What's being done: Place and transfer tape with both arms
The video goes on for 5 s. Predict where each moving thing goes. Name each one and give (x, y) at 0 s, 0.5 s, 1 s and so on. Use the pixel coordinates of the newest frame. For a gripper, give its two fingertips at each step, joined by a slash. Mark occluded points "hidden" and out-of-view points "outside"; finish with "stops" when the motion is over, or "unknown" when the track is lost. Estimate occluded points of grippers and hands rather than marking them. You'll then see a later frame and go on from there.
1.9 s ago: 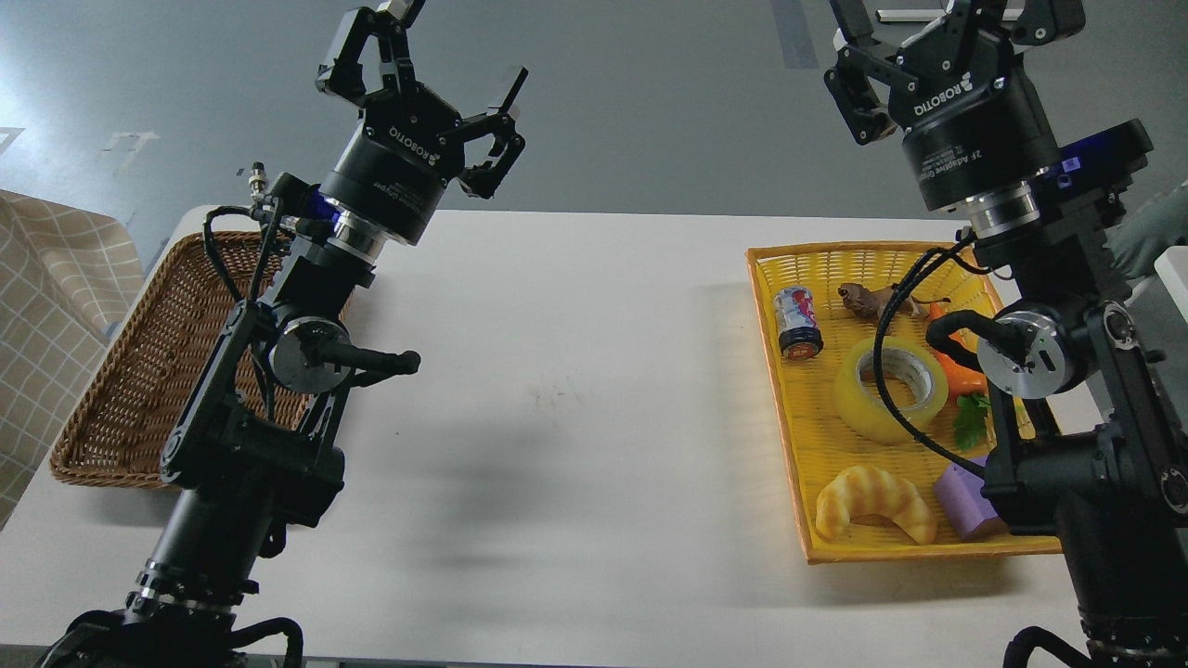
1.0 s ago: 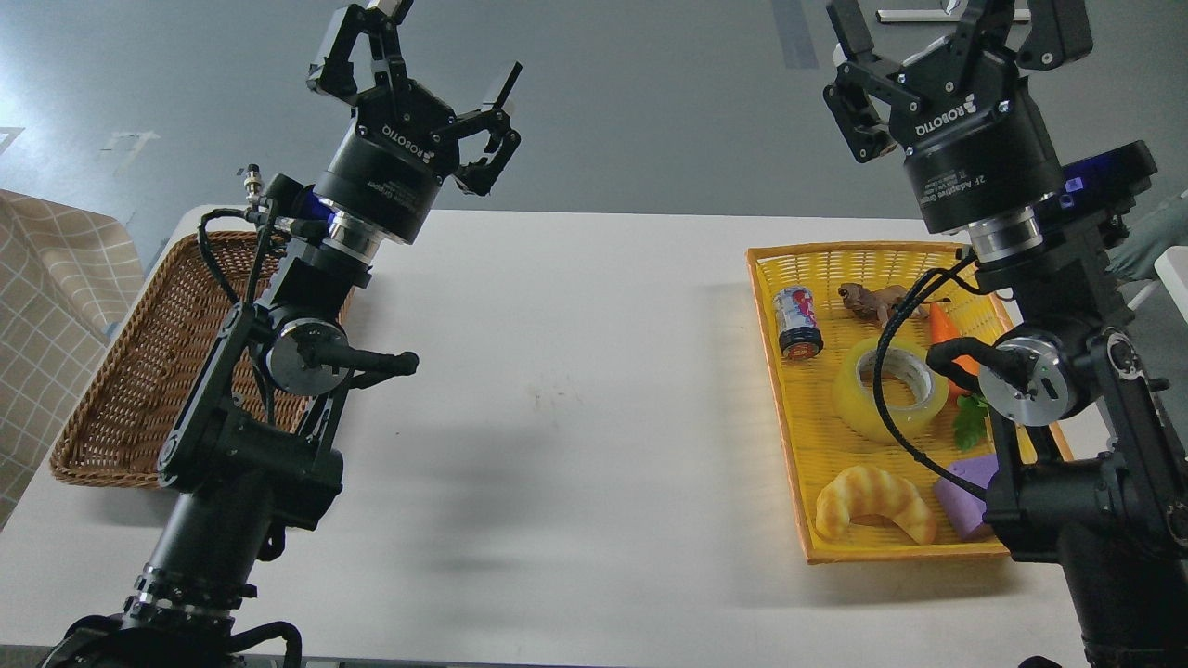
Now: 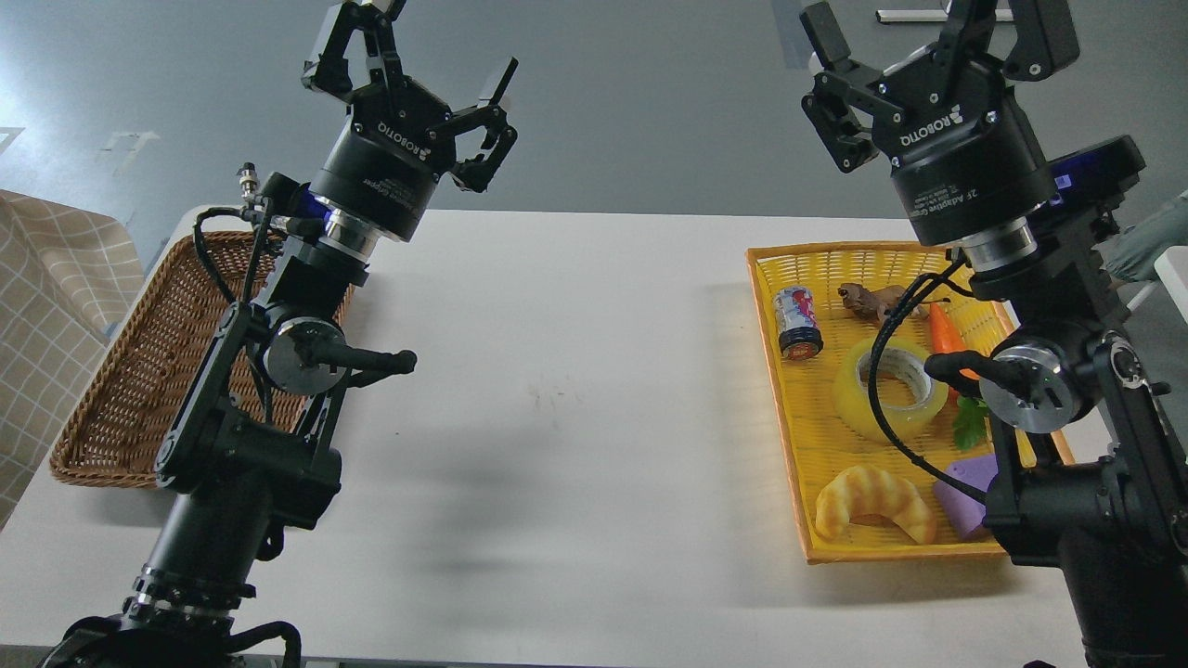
robot's left gripper: outside/(502, 57) outside/(496, 49) outside/(489, 59) outside/(486, 54) outside/(480, 35) outside/(478, 36) outside/(477, 49) stops
robot's right gripper: outside outside outside outside/(826, 0) outside outside/(870, 38) (918, 95)/(945, 128) (974, 158)/(1016, 185) (1002, 185)/(1058, 193) (959, 253)/(1032, 250) (907, 317)/(971, 317)

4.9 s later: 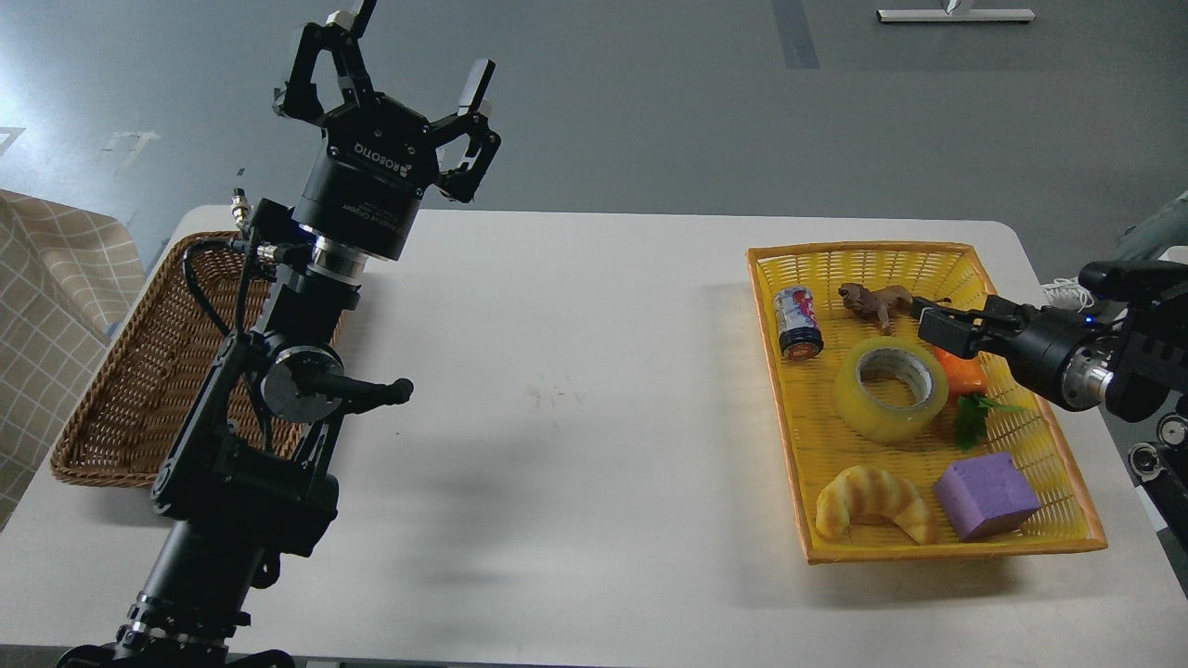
yellow tape roll: (891, 388) (893, 389) (895, 390) (895, 390) (895, 390) (895, 390) (895, 390) (895, 390) (887, 386) (877, 370) (808, 278)
robot's right gripper: (913, 306)/(979, 305) (892, 353)/(956, 353) (908, 379)/(975, 382) (907, 372)/(974, 376) (906, 373)/(972, 376) (906, 371)/(972, 373) (913, 342)/(964, 342) (897, 358)/(946, 356) (905, 365)/(920, 364) (903, 366)/(913, 366) (914, 255)/(925, 253)

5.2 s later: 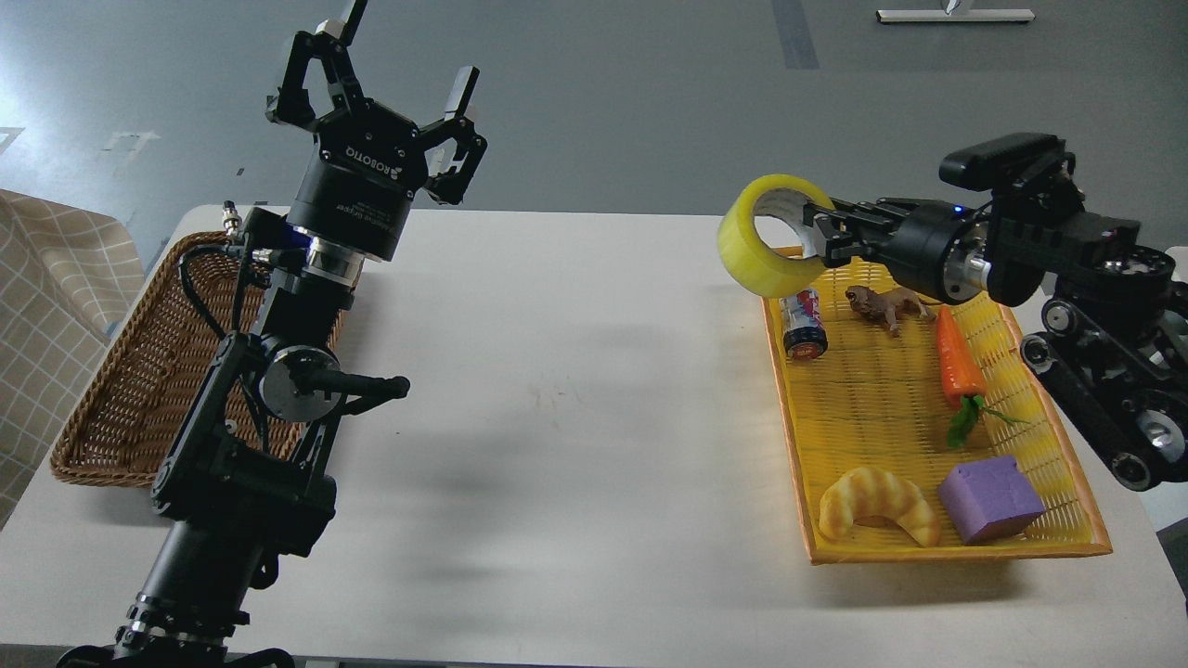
yellow tape roll: (776, 236) (661, 327) (575, 397) (588, 410) (592, 405) (583, 408) stops
robot's left gripper: outside/(461, 64) (344, 1)/(450, 65) (332, 8)/(437, 72) (332, 8)/(437, 72) (332, 8)/(437, 72) (331, 9)/(435, 74) outside/(437, 62) outside/(434, 47) outside/(413, 37) (575, 73)/(542, 102) (580, 267)/(515, 258)
robot's right gripper: (818, 216)/(826, 214) (636, 327)/(642, 324) (597, 369)/(603, 366) (602, 387)/(620, 377) (593, 370)/(626, 355) (617, 225)/(682, 213) outside/(773, 32) outside outside outside/(830, 5) outside/(829, 25)

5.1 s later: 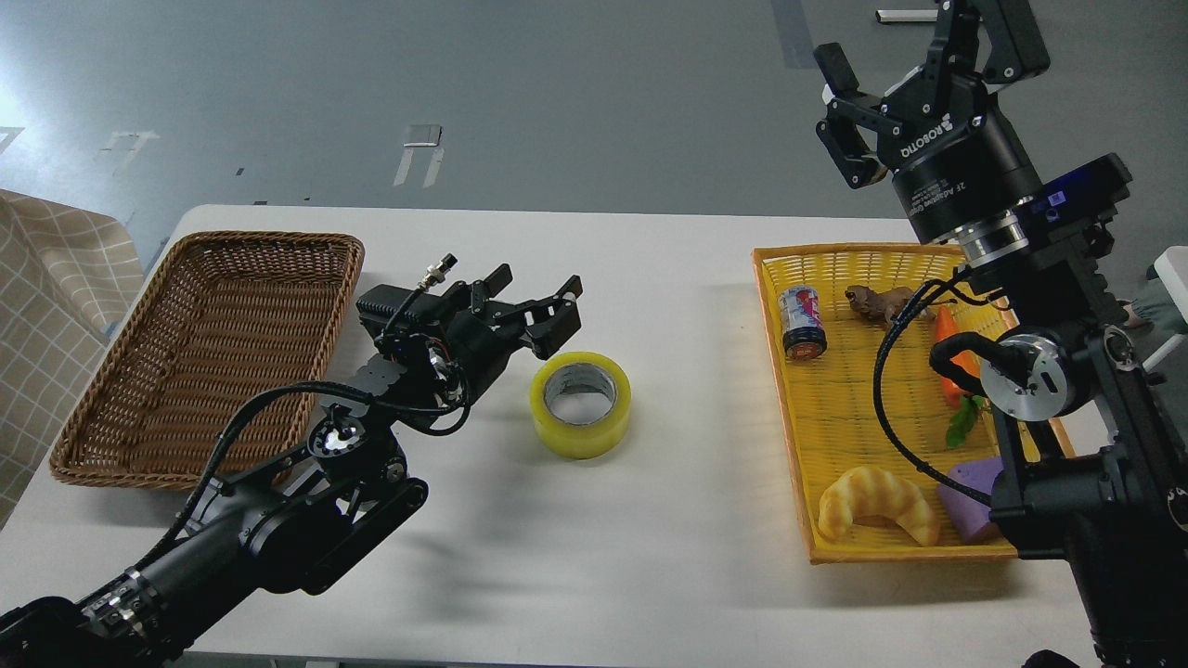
yellow tape roll: (581, 405) (581, 405) (581, 405) (581, 405) (581, 405) (581, 405) (581, 405) (579, 391) (581, 369) (563, 327) (451, 207)
robot's left gripper: (578, 279)/(513, 269) (599, 325)/(535, 307) (579, 334)/(517, 314) (587, 358)/(526, 335) (587, 372)/(527, 348) (584, 388)/(525, 361) (570, 381)/(539, 367) (559, 376)/(551, 373) (554, 372)/(554, 372) (546, 319)/(546, 319) (435, 187)/(435, 187)
robot's right gripper: outside/(829, 36) outside/(831, 40) outside/(826, 49) outside/(830, 63) outside/(831, 76) (917, 10)/(836, 95) (922, 9)/(841, 94) (923, 21)/(845, 104) (919, 40)/(843, 120) (918, 46)/(844, 126) (912, 55)/(839, 134)

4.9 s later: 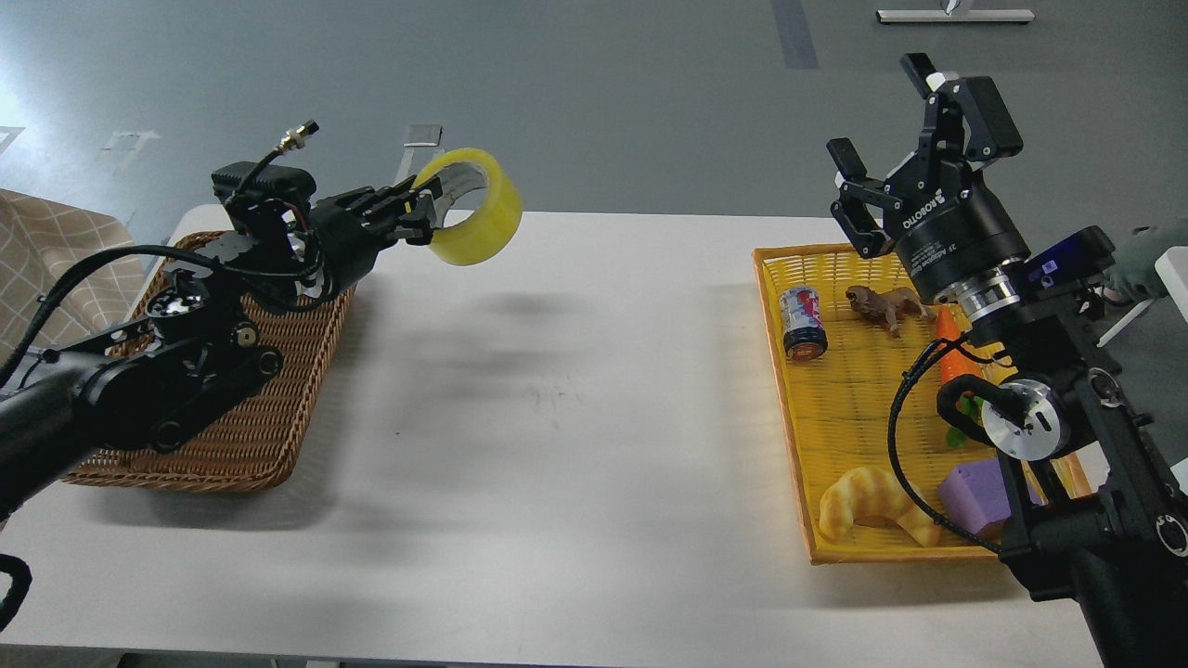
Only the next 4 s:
yellow tape roll: (466, 206) (329, 216) (248, 275) (233, 307) (223, 319) (221, 323) (221, 323) (221, 323) hidden
robot's left gripper: (453, 200)/(453, 200) (304, 173)/(304, 173) (202, 232)/(201, 232) (206, 278)/(201, 277) (203, 289)/(149, 274) (221, 270)/(150, 262) (316, 204)/(254, 208) (400, 99)/(361, 135) outside/(481, 64)
robot's right gripper: (913, 52)/(840, 131) (904, 65)/(832, 142) (902, 69)/(831, 145) (901, 72)/(831, 148) (901, 74)/(831, 150) (904, 86)/(834, 161) (918, 69)/(846, 146) (927, 51)/(853, 129) (917, 23)/(843, 105)

